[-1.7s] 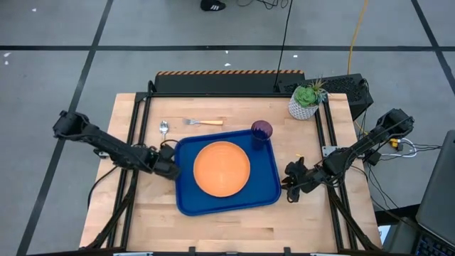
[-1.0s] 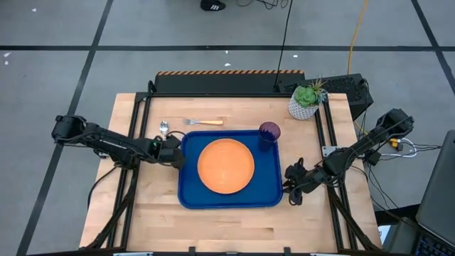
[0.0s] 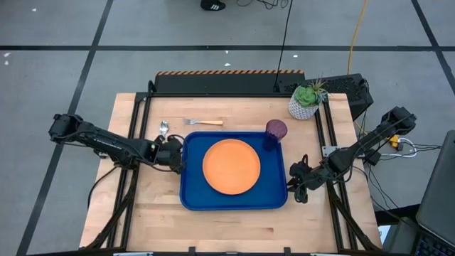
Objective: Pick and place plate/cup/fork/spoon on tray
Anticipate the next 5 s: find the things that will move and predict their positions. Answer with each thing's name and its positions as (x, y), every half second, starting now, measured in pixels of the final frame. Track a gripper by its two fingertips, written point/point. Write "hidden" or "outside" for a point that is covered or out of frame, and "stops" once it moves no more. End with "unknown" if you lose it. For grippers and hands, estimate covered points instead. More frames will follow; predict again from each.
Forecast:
robot's left gripper: (182, 152)/(183, 153) (182, 155)/(183, 156) (183, 150)/(184, 152) (183, 144)/(185, 146) (188, 144)/(189, 146) (188, 142)/(189, 144) (172, 130)/(173, 132) (161, 131)/(163, 132) (158, 143)/(161, 144) (156, 140)/(165, 142) (160, 143)/(169, 145)
robot's right gripper: (285, 189)/(285, 184) (285, 187)/(286, 183) (286, 188)/(286, 183) (284, 180)/(284, 175) (285, 187)/(283, 181) (282, 182)/(280, 176) (282, 162)/(282, 156) (282, 169)/(282, 163) (282, 175)/(281, 169) stops

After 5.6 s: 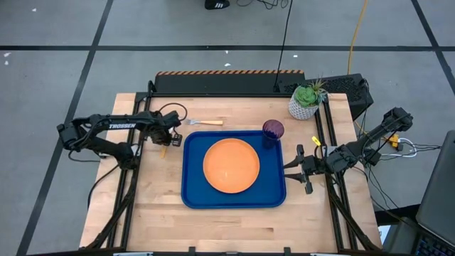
spoon with orange handle: (166, 139) (168, 140) (176, 145) (187, 151) (193, 159) (203, 164) stops
robot's left gripper: (164, 143)/(166, 144) (168, 139)/(170, 140) (175, 149)/(177, 150) (185, 154)/(187, 154) (192, 161)/(194, 161) (202, 169)/(204, 169) (200, 167)/(208, 167) (195, 144)/(202, 146) (194, 115)/(196, 120) stops
robot's right gripper: (282, 175)/(281, 169) (282, 175)/(281, 169) (282, 175)/(281, 169) (286, 187)/(284, 181) (291, 194)/(287, 188) (296, 200)/(292, 195) (297, 201)/(293, 196) (297, 201)/(293, 195) (292, 195)/(289, 190) (289, 192)/(286, 186) (287, 190)/(285, 184)

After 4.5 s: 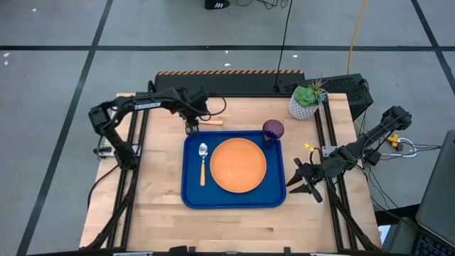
fork with orange handle: (203, 122) (203, 122) (203, 122) (203, 122) (203, 121) (203, 122) (202, 125) (201, 138) (197, 155) (189, 163) (190, 165)
robot's left gripper: (195, 116)/(196, 123) (196, 116)/(197, 123) (199, 116)/(200, 123) (200, 118)/(201, 123) (200, 120)/(200, 124) (198, 118)/(198, 118) (200, 114)/(200, 115) (200, 134)/(199, 135) (197, 148)/(196, 148) (190, 158)/(189, 158) (192, 163)/(191, 163)
robot's right gripper: (289, 192)/(286, 186) (287, 190)/(285, 184) (287, 189)/(285, 183) (287, 188)/(285, 183) (287, 188)/(285, 183) (287, 188)/(285, 183) (286, 185)/(284, 179) (285, 183)/(283, 177) (282, 176)/(282, 171) (281, 171)/(281, 166) (281, 172)/(281, 167)

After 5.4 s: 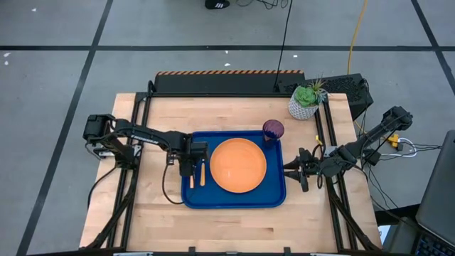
robot's left gripper: (194, 162)/(192, 162) (194, 161)/(192, 161) (194, 161)/(192, 161) (197, 160)/(190, 161) (198, 157)/(189, 159) (206, 147)/(202, 152) (208, 146)/(207, 150) (197, 143)/(197, 144) (193, 139)/(193, 139) stops
robot's right gripper: (281, 173)/(281, 168) (281, 173)/(281, 168) (281, 173)/(281, 168) (281, 173)/(281, 168) (281, 173)/(281, 168) (281, 176)/(281, 170) (284, 173)/(283, 167) (290, 168)/(289, 161) (288, 161)/(288, 156) (285, 160)/(285, 160) (283, 161)/(283, 161)

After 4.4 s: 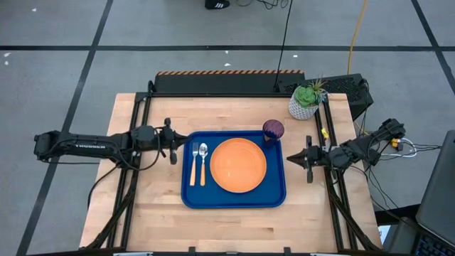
robot's right gripper: (287, 158)/(287, 158) (283, 161)/(283, 161) (283, 162)/(283, 162) (270, 169)/(270, 169) (258, 176)/(258, 176) (257, 190)/(255, 184) (256, 191)/(254, 184) (257, 192)/(255, 185) (254, 198)/(252, 192) (250, 199)/(248, 192) (252, 184)/(251, 176)

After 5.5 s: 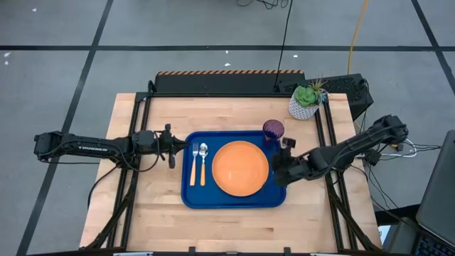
robot's right gripper: (269, 161)/(271, 154) (272, 169)/(274, 162) (271, 164)/(273, 158) (267, 163)/(269, 157) (265, 170)/(266, 164) (269, 173)/(271, 167) (272, 176)/(273, 169) (284, 179)/(286, 173) (289, 187)/(291, 181) (289, 186)/(291, 180) (285, 176)/(286, 169)

